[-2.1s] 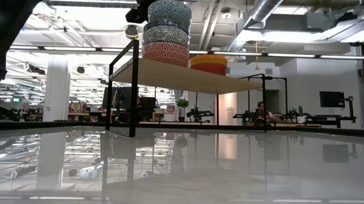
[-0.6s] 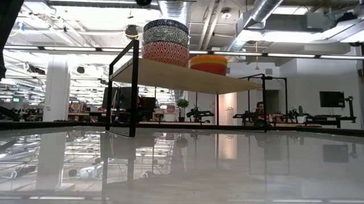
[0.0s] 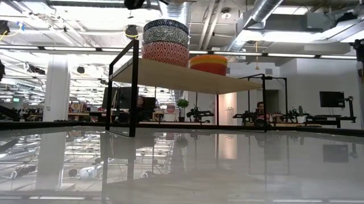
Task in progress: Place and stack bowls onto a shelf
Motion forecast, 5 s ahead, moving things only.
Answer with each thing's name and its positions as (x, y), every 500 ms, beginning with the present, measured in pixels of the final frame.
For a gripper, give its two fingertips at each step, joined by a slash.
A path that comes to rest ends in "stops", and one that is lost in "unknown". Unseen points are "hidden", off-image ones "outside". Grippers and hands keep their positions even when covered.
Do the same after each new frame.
teal patterned bowl: (173, 1) (169, 9) (165, 18) (164, 23) (164, 26) stops
robot's left gripper: (169, 3)/(169, 3) (161, 24)/(161, 24) (154, 38)/(154, 37) (154, 40)/(154, 40) (154, 41)/(158, 37) (158, 31)/(163, 27) (158, 30)/(158, 30) (158, 30)/(158, 30) outside outside outside
robot's right gripper: outside outside outside outside outside outside outside outside (356, 117)/(363, 119) outside/(263, 14) outside

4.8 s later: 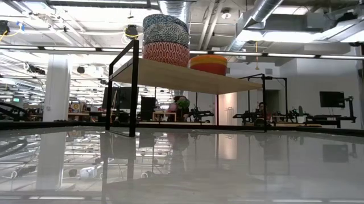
robot's left gripper: outside outside outside outside (75, 12)/(75, 12) (76, 29)/(76, 29) (74, 44)/(74, 44) stops
robot's right gripper: outside outside outside/(303, 6) (307, 16)/(299, 31) (301, 38)/(293, 51) (295, 42)/(289, 54) stops

